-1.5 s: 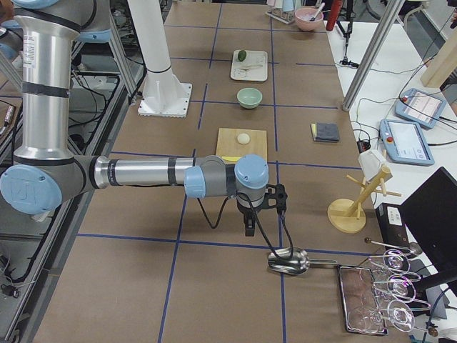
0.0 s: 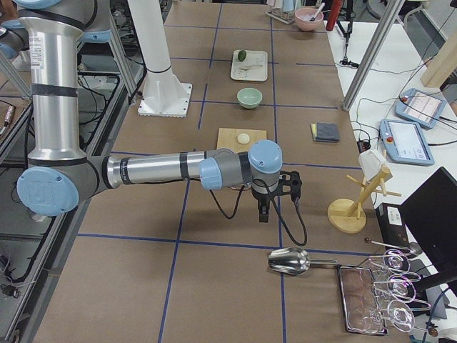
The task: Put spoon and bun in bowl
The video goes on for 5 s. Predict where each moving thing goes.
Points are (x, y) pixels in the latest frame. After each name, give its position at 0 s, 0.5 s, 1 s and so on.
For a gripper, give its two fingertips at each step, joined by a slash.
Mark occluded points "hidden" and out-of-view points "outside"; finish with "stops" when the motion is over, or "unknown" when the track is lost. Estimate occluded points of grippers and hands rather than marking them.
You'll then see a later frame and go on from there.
white spoon: (251, 67) (251, 67) (251, 67) (251, 67) (251, 67) (251, 67) (251, 67) (251, 67) (254, 65) (257, 68) (261, 80)
robot's left gripper: outside/(262, 3) (263, 19)/(263, 24) (261, 45)/(262, 51) (257, 57)/(259, 65) (256, 60)/(257, 68) (255, 62)/(256, 69) (254, 65)/(255, 69) (254, 66)/(254, 67) (256, 62)/(256, 63) (262, 69)/(263, 70) (266, 81)/(266, 81)
robot's right gripper: (264, 193)/(264, 217) (265, 187)/(266, 210) (269, 180)/(270, 203) (272, 164)/(273, 186) (273, 145)/(273, 165) (272, 139)/(272, 160) (272, 139)/(272, 159) (270, 139)/(271, 159) (269, 132)/(268, 150) (262, 123)/(262, 138) (255, 120)/(254, 134)

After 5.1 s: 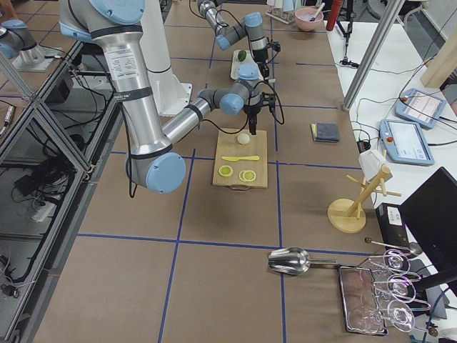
white spoon: (261, 82) (260, 89) (258, 95) stops
round white bun: (243, 139) (243, 139) (243, 139) (243, 139) (244, 135) (246, 120) (248, 105) (249, 100) (249, 97) stops
robot's left gripper: (265, 83)/(266, 84) (262, 88)/(263, 88) (262, 83)/(265, 86) (263, 72)/(268, 76) (269, 58)/(274, 63) (282, 37)/(285, 43) (285, 17)/(284, 26) (286, 4)/(282, 13) outside/(282, 5) outside outside
robot's right gripper: (254, 120)/(254, 134) (251, 121)/(251, 135) (249, 124)/(249, 138) (247, 130)/(246, 142) (246, 136)/(246, 141) (244, 128)/(244, 130) (249, 106)/(249, 108) (253, 95)/(253, 96) (251, 92)/(250, 94) (252, 83)/(250, 92) (256, 80)/(255, 93)

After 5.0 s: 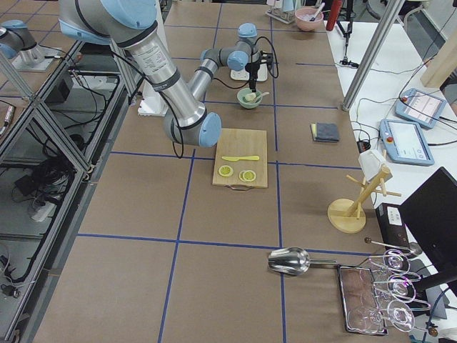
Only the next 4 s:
robot's right gripper: (256, 80)/(254, 92) (261, 90)/(261, 103) (261, 114)/(263, 130) (258, 167)/(263, 189) (258, 193)/(263, 217) (258, 206)/(261, 231) (258, 213)/(259, 239) stops

